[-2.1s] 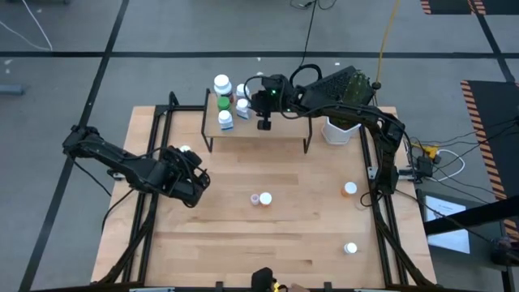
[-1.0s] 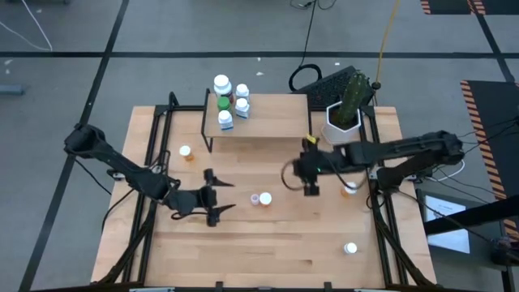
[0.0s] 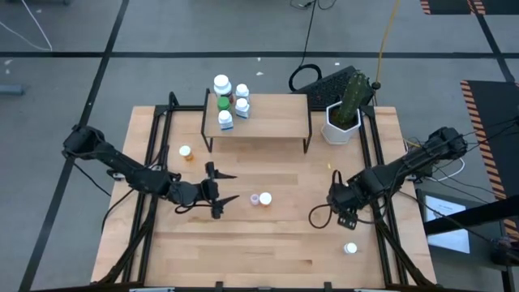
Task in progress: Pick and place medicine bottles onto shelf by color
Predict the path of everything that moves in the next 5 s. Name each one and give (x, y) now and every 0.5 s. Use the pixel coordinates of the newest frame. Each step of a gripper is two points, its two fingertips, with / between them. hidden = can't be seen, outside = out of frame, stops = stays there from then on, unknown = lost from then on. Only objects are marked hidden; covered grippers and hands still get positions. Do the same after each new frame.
small white bottle: (349, 248) (349, 248) (349, 248) hidden hidden hidden (277, 196) (274, 181) (272, 180) (268, 184) (264, 197)
robot's left gripper: (237, 178)/(240, 195) (240, 168)/(242, 185) (245, 166)/(247, 183) (245, 162)/(247, 179) (245, 162)/(247, 179) (246, 162)/(247, 179) (265, 178)/(263, 197) (270, 170)/(270, 188) (270, 175)/(270, 184) (266, 175)/(266, 184) (263, 193)/(259, 201)
robot's right gripper: (346, 216)/(351, 203) (350, 250)/(355, 238) (344, 248)/(353, 239) (347, 257)/(358, 248) (349, 253)/(357, 246) (331, 253)/(336, 248) (279, 200)/(283, 198) (273, 180)/(276, 179) (273, 181)/(276, 179) (272, 186)/(271, 172) (280, 210)/(272, 193)

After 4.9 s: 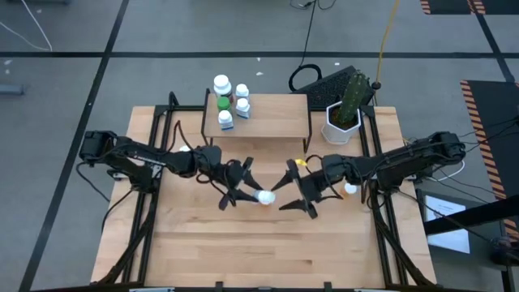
small white bottle: (264, 196) (263, 200) (264, 200) (260, 174) (253, 131) (244, 120) stops
orange pill bottle with white cap: (187, 153) (187, 153) (187, 153) (187, 153) (187, 153) (187, 153) hidden hidden hidden hidden (209, 164)
robot's left gripper: (264, 192)/(259, 200) (262, 197)/(257, 205) (263, 195)/(258, 203) (264, 174)/(263, 190) (229, 145)/(240, 162) (217, 140)/(230, 157) (206, 138)/(220, 153) (181, 138)/(198, 148) (179, 141)/(196, 149) (185, 146)/(195, 151) (208, 157)/(214, 165)
robot's right gripper: (279, 208)/(272, 191) (271, 209)/(265, 195) (267, 206)/(264, 196) (259, 183)/(258, 174) (249, 126)/(251, 118) (242, 121)/(245, 114) (242, 121)/(246, 111) (244, 128)/(248, 116) (246, 133)/(250, 120) (253, 133)/(257, 120) (258, 154)/(260, 141)

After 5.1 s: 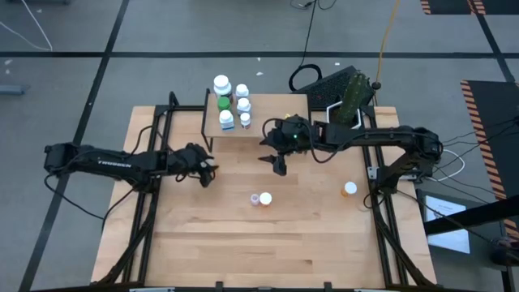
orange pill bottle with white cap: (209, 164) (221, 172) (230, 179) (229, 180) (231, 176) (240, 158) (249, 139) (258, 121) (262, 104) (263, 94) (260, 95)
robot's left gripper: (213, 158)/(218, 166) (225, 166)/(229, 174) (237, 173)/(240, 185) (223, 154)/(230, 169) (213, 156)/(219, 168) (214, 156)/(220, 167) (212, 155)/(219, 166) (215, 158)/(222, 168) stops
robot's right gripper: (258, 157)/(260, 144) (257, 167)/(257, 153) (255, 179)/(254, 164) (232, 188)/(231, 170) (225, 182)/(227, 165) (227, 179)/(227, 171) (239, 169)/(239, 160) (258, 118)/(262, 109) (259, 102)/(263, 94) (257, 98)/(262, 91) (257, 96)/(261, 89)

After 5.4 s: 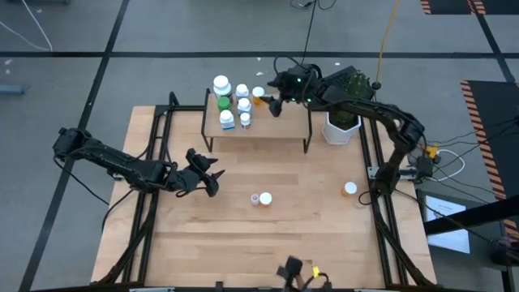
orange pill bottle with white cap: (265, 200) (265, 200) (265, 200) (265, 199) (266, 185) (265, 144) (260, 112) (260, 107) stops
robot's right gripper: (259, 97)/(266, 85) (268, 172)/(266, 156) (265, 205)/(262, 187) (264, 206)/(262, 190) (264, 203)/(262, 192) (262, 146)/(264, 134) (255, 113)/(258, 103) (256, 107)/(261, 97) (256, 115)/(260, 100) (252, 185)/(248, 169) (251, 205)/(248, 190)

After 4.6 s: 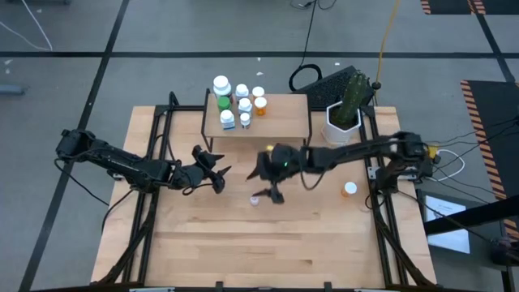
small pink bottle: (255, 200) hidden hidden (260, 159) (261, 147) (261, 127) (261, 120) stops
robot's right gripper: (251, 194)/(247, 178) (252, 206)/(249, 192) (252, 203)/(250, 196) (252, 179)/(253, 172) (259, 125)/(262, 118) (256, 121)/(260, 114) (256, 122)/(262, 109) (261, 155)/(262, 140) (288, 178)/(289, 163) (317, 184)/(319, 169) (336, 183)/(343, 170)

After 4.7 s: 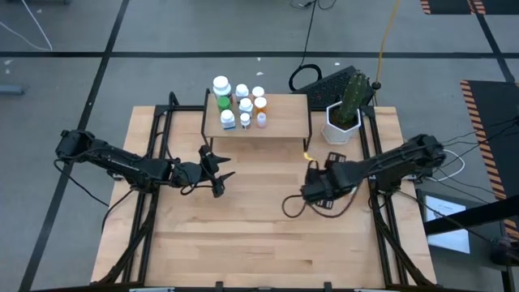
orange pill bottle with white cap: (349, 190) hidden hidden hidden hidden hidden (278, 108) (277, 101) stops
robot's right gripper: (324, 184)/(328, 169) (345, 188)/(351, 175) (347, 192)/(353, 180) (346, 195)/(353, 183) (330, 196)/(334, 187) (293, 160)/(295, 149) (277, 109)/(280, 99) (279, 105)/(282, 96) (278, 105)/(281, 94) (275, 102)/(279, 91) (284, 105)/(288, 92)

